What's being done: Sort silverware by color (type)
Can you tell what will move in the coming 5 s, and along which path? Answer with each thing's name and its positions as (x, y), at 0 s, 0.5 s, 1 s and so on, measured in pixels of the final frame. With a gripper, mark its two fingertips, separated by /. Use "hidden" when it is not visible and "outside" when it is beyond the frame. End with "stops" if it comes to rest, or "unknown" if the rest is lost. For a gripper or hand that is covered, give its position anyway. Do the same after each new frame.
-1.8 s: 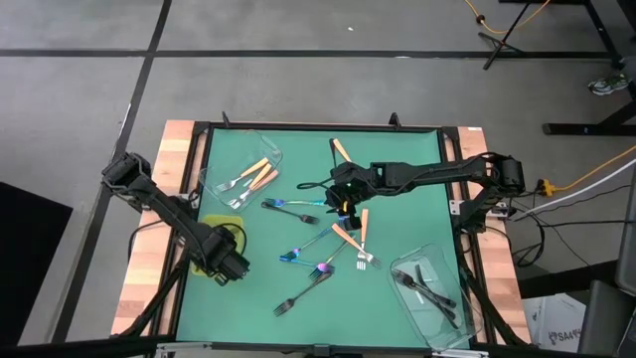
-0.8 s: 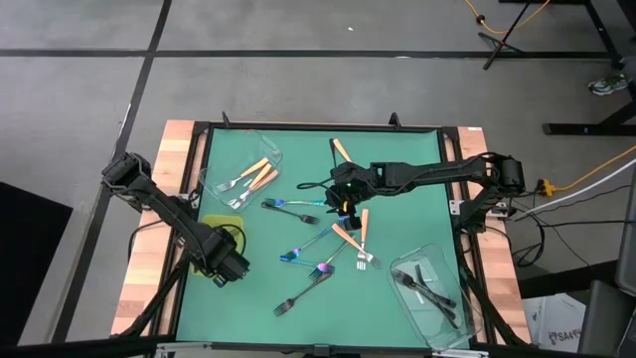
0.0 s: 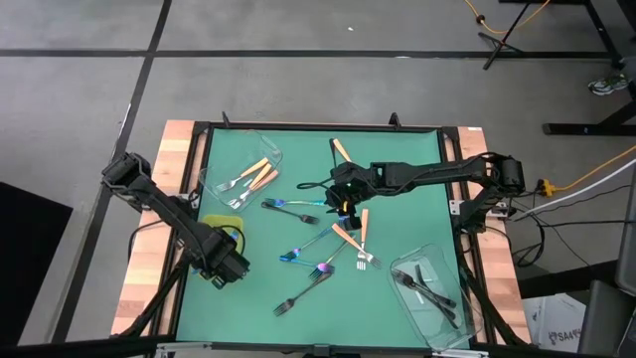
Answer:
robot's left gripper: (194, 265)/(201, 271) (215, 264)/(221, 271) (242, 240)/(248, 246) (257, 222)/(263, 229) (258, 219)/(264, 225) stops
robot's right gripper: (327, 212)/(326, 205) (328, 209)/(327, 202) (341, 203)/(344, 197) (347, 200)/(350, 195) (344, 193)/(349, 190) (345, 192)/(350, 189) (350, 196)/(355, 193) (343, 197)/(349, 195) (342, 201)/(348, 198) stops

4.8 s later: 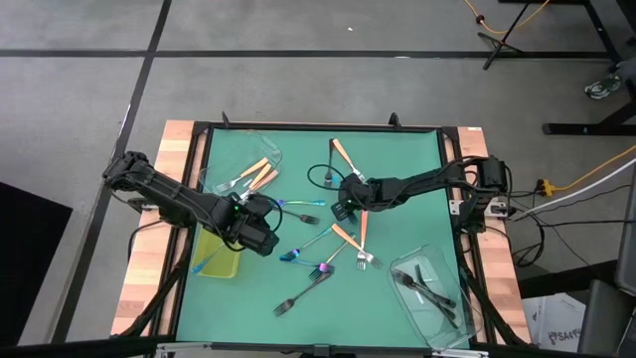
iridescent fork: (344, 201) (344, 200) (342, 200) (338, 200) (333, 199) (322, 199) (307, 208) (297, 224) (291, 221) stops
black fork: (330, 163) (328, 163) (317, 160) stops
robot's left gripper: (260, 217)/(266, 224) (260, 217)/(266, 224) (260, 217)/(266, 224) (260, 217)/(266, 223) (260, 218)/(266, 224) (251, 223)/(256, 230) (246, 210)/(252, 217) (267, 211)/(272, 217) (273, 221)/(278, 227) stops
robot's right gripper: (345, 201)/(346, 200) (346, 200)/(346, 200) (341, 199)/(341, 199) (339, 200)/(339, 200) (338, 200)/(338, 200) (322, 194)/(322, 194) (309, 207)/(309, 207) (302, 221)/(302, 221) (296, 217)/(296, 217) (292, 216)/(292, 216) (292, 215)/(292, 215)

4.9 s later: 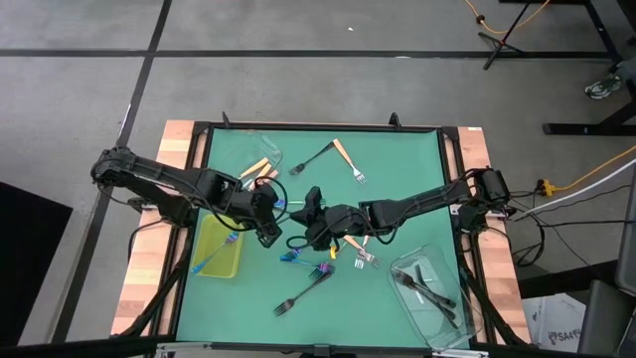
iridescent fork: (287, 220) (286, 220) (286, 220) (285, 220) (280, 219) (257, 223) (224, 238) (214, 249) (216, 252) stops
robot's left gripper: (272, 223)/(277, 229) (273, 224)/(277, 228) (275, 226)/(275, 226) (275, 226)/(275, 226) (274, 226)/(274, 226) (248, 226)/(248, 227) (203, 255)/(204, 255) (196, 253)/(197, 253) (204, 258)/(204, 258) (210, 262)/(211, 262) (209, 266)/(210, 266)
robot's right gripper: (292, 215)/(292, 215) (291, 214)/(291, 214) (291, 214)/(291, 214) (291, 214)/(291, 214) (292, 219)/(291, 212) (297, 221)/(295, 214) (302, 220)/(300, 213) (305, 214)/(303, 207) stops

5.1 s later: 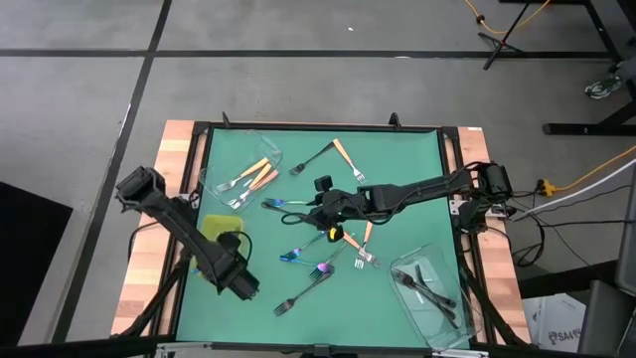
robot's left gripper: (209, 266)/(209, 266) (207, 266)/(207, 267) (207, 266)/(208, 267) (205, 265)/(209, 268) (212, 259)/(216, 263) (217, 261)/(221, 264) (222, 263)/(225, 267) (244, 265)/(247, 269) (283, 248)/(285, 253) (317, 221)/(317, 227) (339, 201)/(338, 207)
robot's right gripper: (310, 212)/(308, 204) (310, 212)/(308, 204) (310, 213)/(308, 204) (310, 213)/(308, 204) (310, 213)/(308, 205) (310, 208)/(308, 200) (318, 210)/(316, 202) (333, 207)/(331, 199) (350, 202)/(348, 194) (369, 194)/(369, 185) (370, 194)/(370, 186)

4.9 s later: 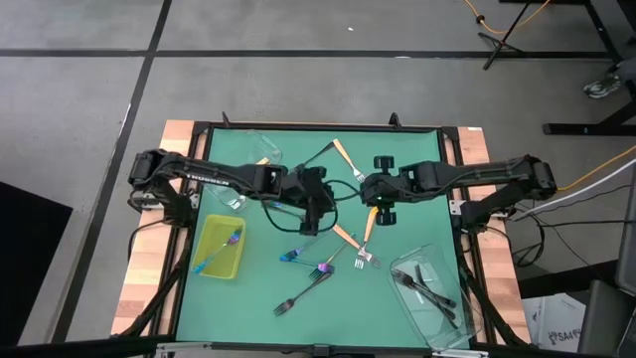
wooden-handled fork: (357, 246) (357, 246) (357, 246) (357, 246) (357, 246) (357, 246) (355, 245) (355, 245) (355, 243) (353, 235) (350, 222)
robot's left gripper: (336, 205)/(335, 210) (349, 215)/(348, 220) (353, 234)/(351, 239) (362, 240)/(360, 245) (359, 244)/(357, 249) (359, 242)/(357, 247) (356, 241)/(353, 246) (356, 242)/(354, 246) (356, 242)/(355, 245) (357, 237)/(356, 240) (357, 219)/(356, 222)
robot's right gripper: (370, 194)/(370, 186) (370, 195)/(370, 186) (370, 194)/(370, 186) (370, 194)/(370, 186) (370, 194)/(370, 186) (369, 195)/(370, 186) (369, 195)/(370, 186) (369, 195)/(370, 186) (369, 195)/(370, 186) (376, 192)/(376, 184) (392, 184)/(393, 175)

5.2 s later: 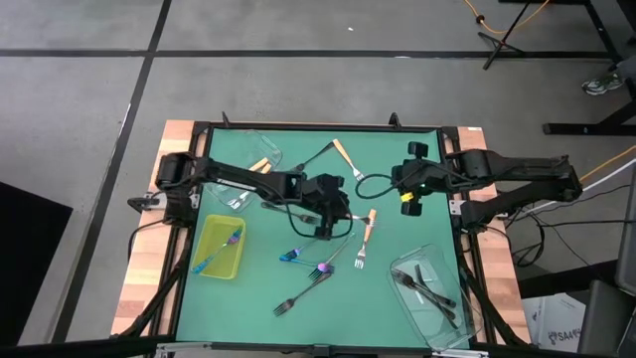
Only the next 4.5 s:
wooden-handled fork: (348, 216) (318, 197) (272, 183) (263, 182) stops
robot's left gripper: (350, 215)/(349, 218) (318, 192)/(317, 196) (277, 170)/(276, 172) (262, 163)/(260, 166) (249, 162)/(247, 165) (245, 163)/(243, 166) (244, 162)/(243, 165) (251, 163)/(250, 166) (283, 170)/(282, 173) (303, 177)/(301, 179)
robot's right gripper: (392, 183)/(393, 174) (385, 181)/(386, 172) (383, 175)/(384, 166) (377, 177)/(378, 168) (369, 181)/(370, 172) (369, 182)/(369, 173) (366, 181)/(367, 172) (358, 178)/(358, 169) (338, 178)/(337, 169) (320, 180)/(320, 172)

